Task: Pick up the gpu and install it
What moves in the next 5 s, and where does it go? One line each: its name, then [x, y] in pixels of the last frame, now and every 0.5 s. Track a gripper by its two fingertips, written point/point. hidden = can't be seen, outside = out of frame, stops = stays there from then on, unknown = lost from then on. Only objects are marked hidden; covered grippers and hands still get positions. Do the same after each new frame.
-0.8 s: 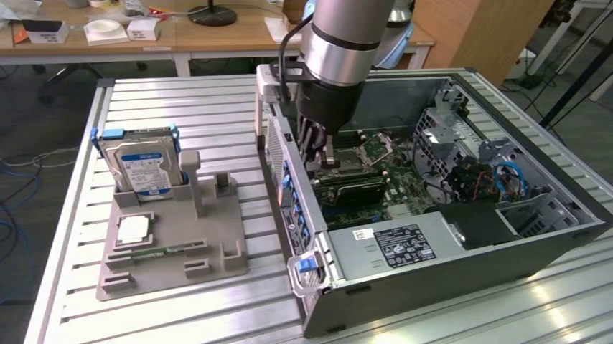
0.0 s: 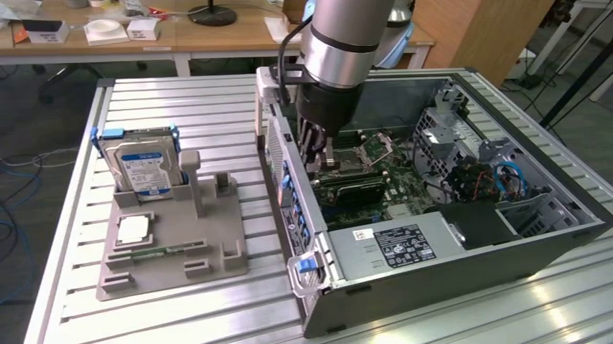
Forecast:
gripper: [304, 181]/[304, 182] [308, 180]/[308, 180] [313, 179]/[314, 179] [321, 179]/[321, 179] [327, 179]/[327, 179] [332, 180]/[332, 180] [336, 181]/[336, 181] [340, 183]/[340, 183] [348, 184]/[348, 184] [354, 183]/[354, 183] [354, 184]/[354, 184]

